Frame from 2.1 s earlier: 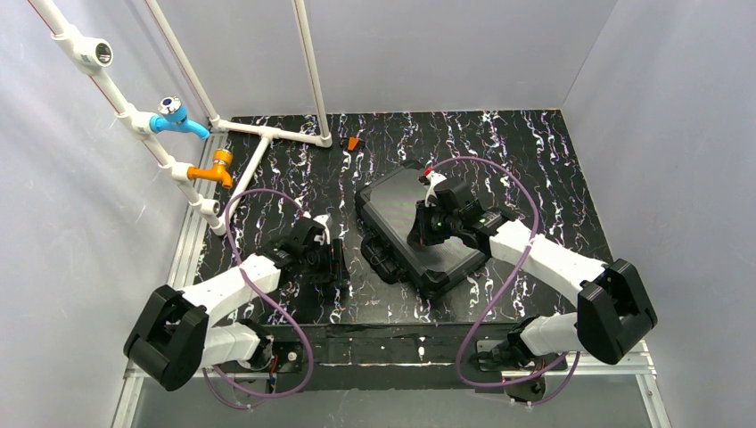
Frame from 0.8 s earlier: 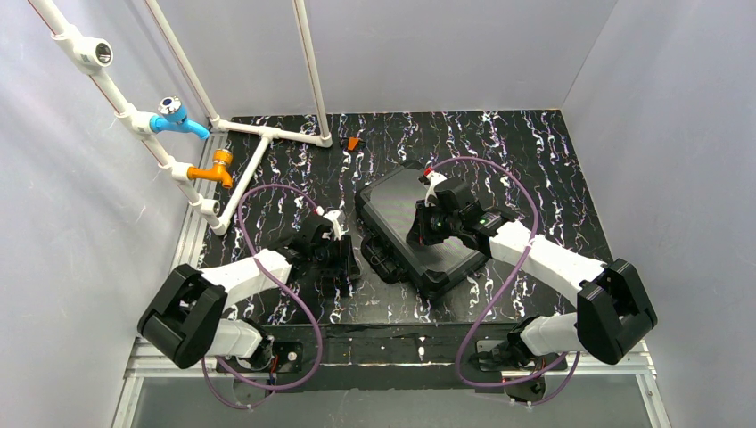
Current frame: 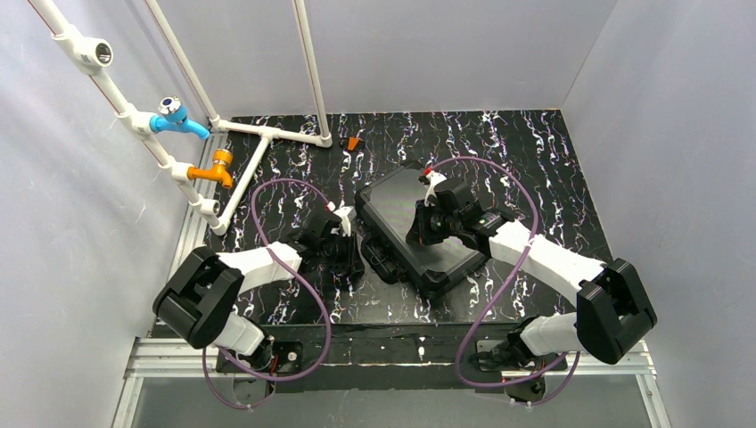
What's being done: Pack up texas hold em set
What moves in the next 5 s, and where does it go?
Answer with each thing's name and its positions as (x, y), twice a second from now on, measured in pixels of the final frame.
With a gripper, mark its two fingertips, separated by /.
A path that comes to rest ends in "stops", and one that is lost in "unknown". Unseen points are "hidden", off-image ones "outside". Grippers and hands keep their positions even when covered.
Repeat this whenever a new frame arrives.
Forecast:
left gripper: (361, 272)/(354, 274) (366, 268)/(360, 270) (369, 266)/(363, 268) (369, 266)/(363, 268) (369, 266)/(363, 268) (369, 264)/(363, 266) (373, 256)/(368, 259) (377, 252)/(371, 254) stops

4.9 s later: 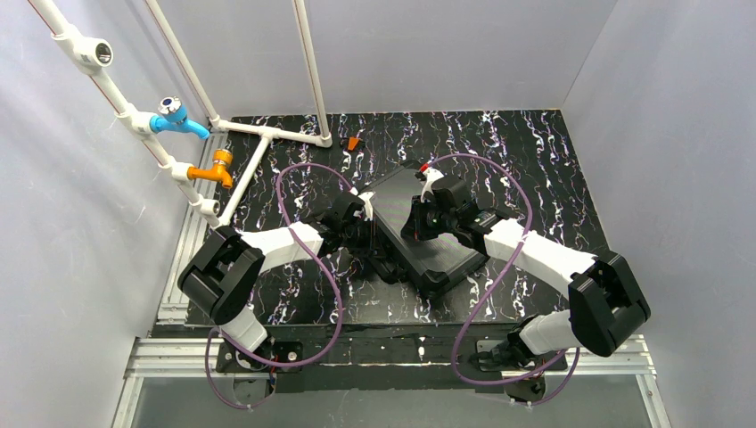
left gripper: (379, 253)/(373, 255) (379, 253)/(373, 256) (378, 254)/(372, 256) (379, 254)/(373, 256) (379, 253)/(373, 255) (380, 252)/(374, 254) (380, 252)/(374, 255) (373, 253)/(365, 255) (355, 255)/(343, 255) (342, 253)/(325, 252) (319, 245)/(299, 244)
right gripper: (404, 236)/(416, 240) (404, 236)/(416, 240) (404, 236)/(416, 240) (404, 236)/(416, 240) (404, 236)/(416, 240) (404, 236)/(416, 240) (404, 236)/(416, 240) (406, 237)/(419, 240) (412, 239)/(426, 240) (416, 235)/(433, 235) (424, 225)/(448, 221)

